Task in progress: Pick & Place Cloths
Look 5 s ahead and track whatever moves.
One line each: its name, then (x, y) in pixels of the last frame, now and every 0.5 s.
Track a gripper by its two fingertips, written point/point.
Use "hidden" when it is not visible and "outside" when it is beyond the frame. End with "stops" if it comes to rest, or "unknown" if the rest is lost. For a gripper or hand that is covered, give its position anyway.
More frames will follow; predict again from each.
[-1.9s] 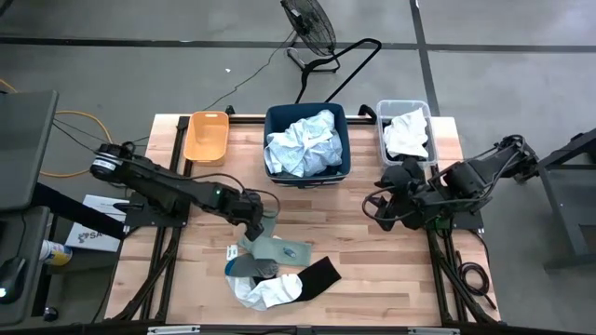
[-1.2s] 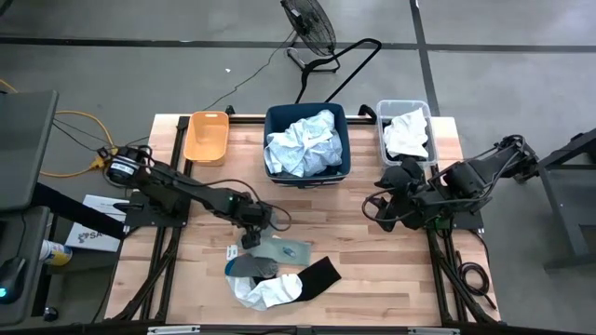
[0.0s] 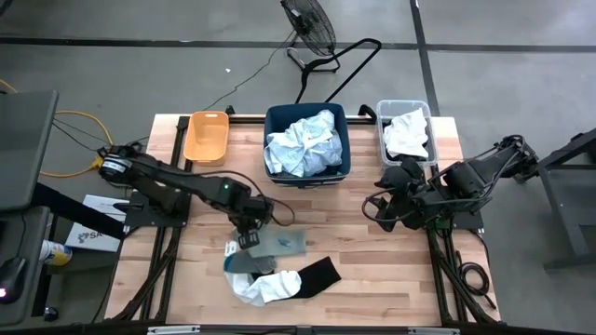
sage green sock: (273, 243) (267, 212) (264, 210) (261, 207) (261, 221) (261, 239) (261, 254) (258, 263) stops
white sock: (263, 287) (260, 250) (259, 240) (257, 230) stops
black sock: (300, 281) (293, 258) (290, 248) (287, 238) stops
light gray sock: (254, 233) (261, 198) (259, 189) (258, 180) (261, 188) (266, 201) (269, 210) stops
dark gray sock with blue trim: (249, 262) (251, 230) (251, 216) (250, 202) (251, 200) stops
robot's left gripper: (251, 226)/(251, 227) (252, 196)/(252, 196) (249, 188)/(249, 189) (249, 181)/(249, 181) (259, 192)/(259, 192) (251, 238)/(251, 238) (237, 252)/(237, 256) (251, 226)/(256, 243) (245, 223)/(257, 238) (241, 231)/(253, 245) (245, 240)/(246, 241)

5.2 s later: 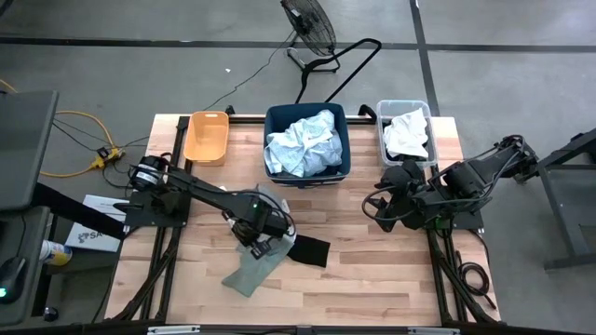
light gray sock: (268, 211) (266, 207) (262, 185) (248, 153) (227, 127) (210, 121) (213, 135) (209, 137) stops
robot's left gripper: (243, 240)/(243, 240) (251, 227)/(251, 227) (251, 191)/(251, 191) (239, 142)/(239, 142) (217, 107)/(217, 107) (194, 111)/(194, 111) (199, 125)/(199, 125) (202, 135)/(202, 135) (198, 139)/(204, 141) (212, 148)/(226, 154) (229, 169)/(241, 177)
robot's right gripper: (367, 199)/(375, 187) (368, 199)/(375, 187) (368, 199)/(375, 187) (367, 195)/(375, 183) (366, 192)/(375, 181) stops

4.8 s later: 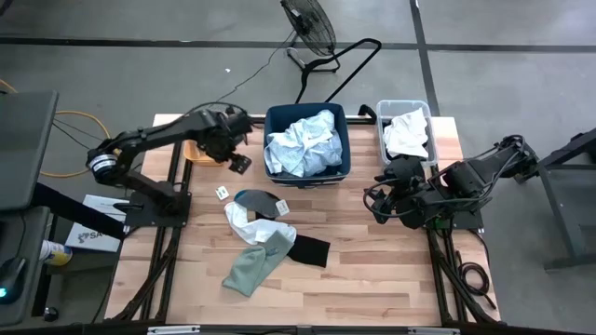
robot's left gripper: (223, 161)/(236, 168) (234, 183)/(246, 191) (232, 194)/(244, 201) (238, 196)/(245, 200) (238, 199)/(238, 200) (240, 192)/(240, 192) (242, 190)/(243, 191) (248, 192)/(248, 192) (244, 187)/(248, 190) (242, 184)/(253, 191) (242, 177)/(253, 185)

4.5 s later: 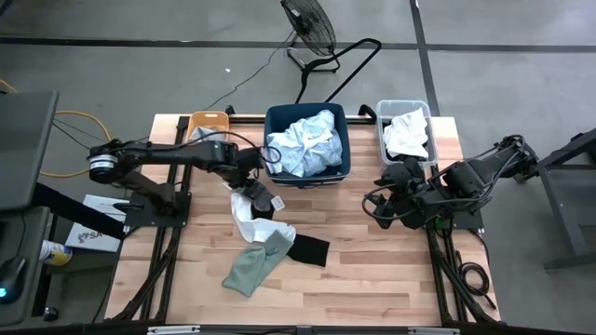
dark gray sock with blue trim: (255, 194) (251, 195) (247, 196) (242, 190) (231, 163) (215, 142) (210, 141) (208, 144) stops
robot's left gripper: (242, 184)/(253, 191) (242, 177)/(253, 185) (245, 186)/(249, 189) (236, 187)/(236, 188) (232, 169)/(232, 169) (209, 122)/(209, 122) (198, 128)/(198, 128) (205, 136)/(205, 136) (210, 141)/(212, 142) (207, 145)/(220, 150) (210, 152)/(223, 157)

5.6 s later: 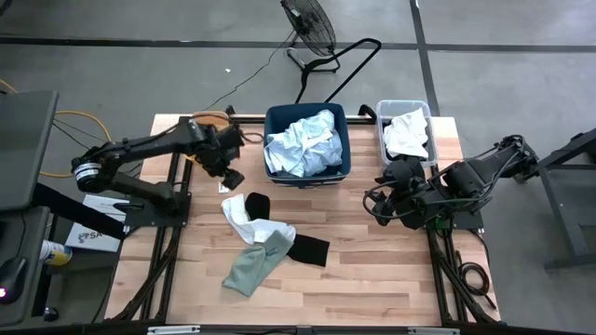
white sock: (254, 224) (254, 224) (254, 224) (254, 224) (254, 224) (254, 224) (257, 224) (258, 222) (249, 207) (235, 171) (225, 137)
robot's left gripper: (222, 177)/(233, 185) (224, 191)/(235, 201) (227, 203)/(238, 213) (232, 214)/(242, 225) (236, 219)/(246, 231) (239, 223)/(247, 233) (243, 228)/(243, 228) (245, 228)/(245, 228) (243, 210)/(243, 210) (234, 173)/(234, 173) (223, 137)/(223, 137)

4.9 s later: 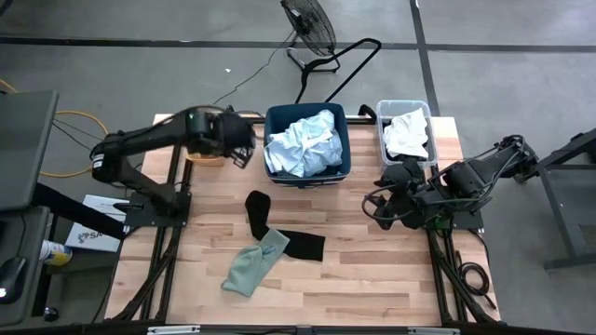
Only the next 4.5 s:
white sock: (226, 140) (219, 125) (203, 139) stops
robot's left gripper: (227, 143)/(227, 143) (207, 121)/(207, 121) (184, 134)/(184, 134) (200, 133)/(200, 133) (210, 135)/(210, 135) (208, 138)/(208, 138) (210, 138)/(210, 138) (205, 140)/(216, 144) (205, 136)/(217, 142) (211, 140)/(215, 142)

